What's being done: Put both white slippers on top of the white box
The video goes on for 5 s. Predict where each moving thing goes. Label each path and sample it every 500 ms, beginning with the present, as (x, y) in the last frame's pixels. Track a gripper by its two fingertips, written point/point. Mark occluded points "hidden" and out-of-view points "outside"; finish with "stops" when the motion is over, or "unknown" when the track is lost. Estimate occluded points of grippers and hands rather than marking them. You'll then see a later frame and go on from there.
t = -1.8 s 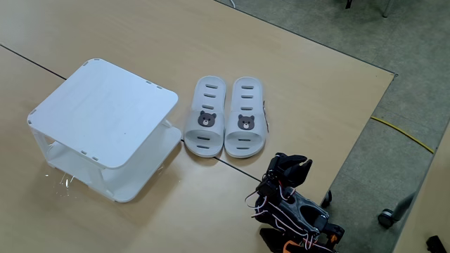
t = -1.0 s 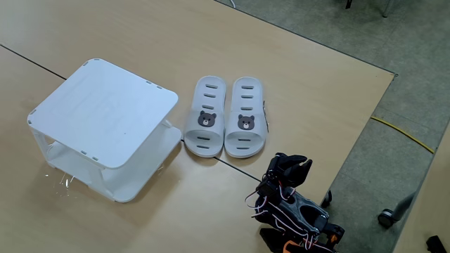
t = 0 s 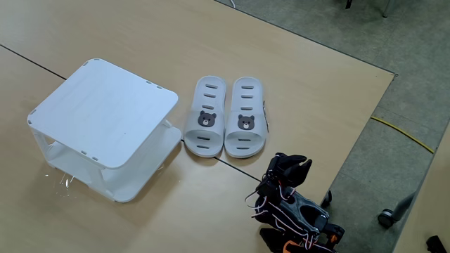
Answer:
white slipper with bear face: (206, 117) (206, 117) (206, 117) (206, 117) (206, 116) (207, 116) (207, 110) (207, 98) (208, 81) (188, 67) (136, 108)
black robot gripper: (311, 160)/(307, 158) (227, 150)/(224, 152) (198, 154)/(197, 158) (211, 147)/(211, 154) (214, 131)/(214, 142) (207, 118)/(206, 135) (204, 105)/(202, 123) (207, 91)/(205, 103) (210, 73)/(209, 81) (194, 61)/(195, 70) (147, 101)/(150, 108)

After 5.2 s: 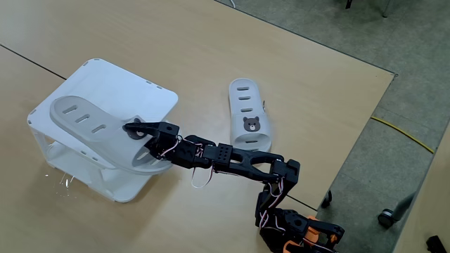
white slipper with bear face: (110, 135) (89, 120) (86, 120) (87, 123) stops
black robot gripper: (124, 126)/(129, 133) (99, 113)/(105, 120) (93, 109)/(102, 127) (96, 113)/(104, 135) (131, 105)/(133, 124) (184, 97)/(183, 109) (211, 112)/(207, 116) (229, 122)/(225, 129) (246, 131)/(244, 142) (251, 127)/(249, 143) (248, 115)/(244, 136)

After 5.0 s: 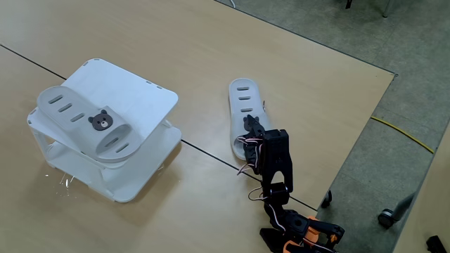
white slipper with bear face: (249, 119) (249, 118) (247, 103) (226, 93) (193, 93) (159, 93) (139, 103) (119, 89) (116, 89) (120, 93) (124, 96)
black robot gripper: (248, 115)/(244, 136) (253, 111)/(249, 128) (254, 94)/(248, 104) (234, 83)/(229, 89) (201, 81)/(200, 88) (169, 79)/(171, 87) (147, 87)/(149, 95) (128, 75)/(130, 84) (125, 76)/(128, 85) (132, 82)/(135, 98) (141, 89)/(141, 109)

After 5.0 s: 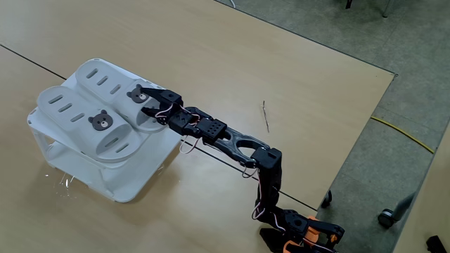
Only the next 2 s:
black robot gripper: (141, 89)/(141, 109) (160, 96)/(160, 116) (192, 70)/(187, 72) (252, 115)/(247, 115) (301, 151)/(295, 150)

